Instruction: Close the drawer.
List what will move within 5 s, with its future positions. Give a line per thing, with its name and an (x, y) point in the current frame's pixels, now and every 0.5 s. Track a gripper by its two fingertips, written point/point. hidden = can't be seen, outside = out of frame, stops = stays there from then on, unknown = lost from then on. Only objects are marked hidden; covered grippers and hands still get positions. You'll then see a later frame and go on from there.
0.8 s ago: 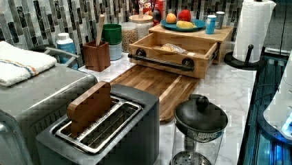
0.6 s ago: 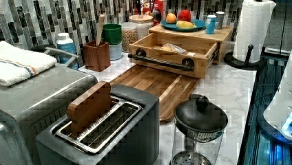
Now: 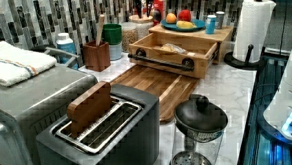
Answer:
wooden drawer with black handle: (172, 55) (172, 55) (172, 55) (172, 55) (172, 55) (172, 55) (172, 54) (175, 52) (179, 48) (181, 48) (183, 47)
black robot gripper: (140, 17)/(149, 16) (135, 33)/(154, 29) (134, 52)/(146, 47) (141, 65)/(144, 60) (148, 70)/(150, 66) (157, 74)/(157, 70) (163, 73)/(164, 70) (164, 70)/(164, 67) (167, 64)/(168, 61) (170, 61)/(170, 58) (172, 58)/(173, 55)

